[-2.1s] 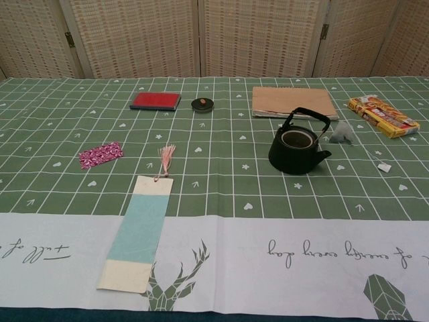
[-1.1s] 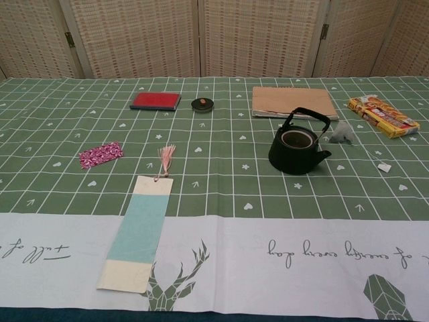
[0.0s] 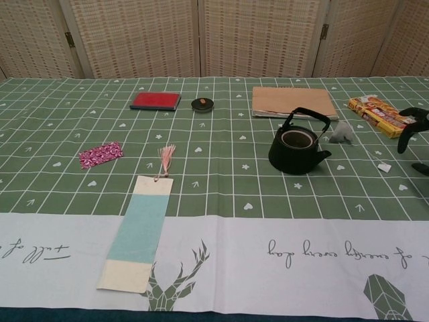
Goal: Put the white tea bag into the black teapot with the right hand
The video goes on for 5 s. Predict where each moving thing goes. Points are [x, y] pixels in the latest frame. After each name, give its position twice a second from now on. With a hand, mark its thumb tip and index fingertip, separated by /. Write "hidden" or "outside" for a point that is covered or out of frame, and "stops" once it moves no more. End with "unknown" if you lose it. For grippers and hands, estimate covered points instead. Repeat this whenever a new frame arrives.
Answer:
white tea bag: [342, 134] [342, 134] [342, 134] [342, 134] [342, 134] [342, 134] [342, 134] [342, 134] [342, 134] [347, 139] [375, 164]
right robot hand: [412, 166]/[400, 152] [400, 168]/[387, 153] [395, 170]/[382, 154] [389, 172]/[378, 159] [386, 174]/[379, 162] [384, 175]/[380, 164] [384, 174]/[383, 164] [386, 173]/[387, 165] [386, 166]/[388, 158] [387, 142]/[389, 135] [391, 78]/[393, 70]

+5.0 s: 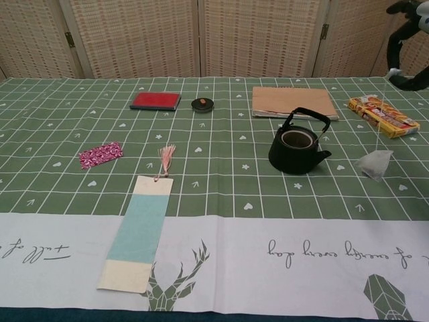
white tea bag: [375, 164] [336, 89] [319, 138] [297, 127] [293, 129] [295, 135] [295, 139] stops
right robot hand: [391, 78]/[393, 70] [374, 49]/[376, 40] [343, 53]/[345, 45] [322, 58]/[323, 50] [315, 66]/[315, 58] [319, 89]/[318, 82] [325, 124]/[323, 117] [319, 155]/[313, 148] [317, 156]/[289, 109] [340, 132]/[312, 97] [343, 148]/[321, 126]

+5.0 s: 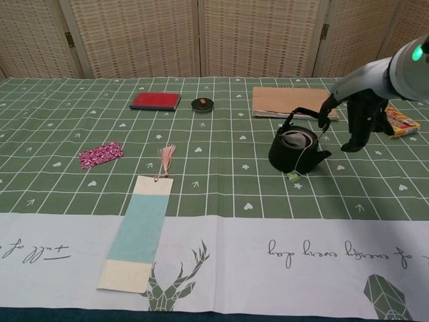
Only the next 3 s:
right robot hand: [343, 148]/[321, 126] [322, 151]/[304, 128] [310, 162]/[295, 138] [311, 160]/[295, 136] [332, 132]/[306, 102] [395, 89]/[358, 34] outside

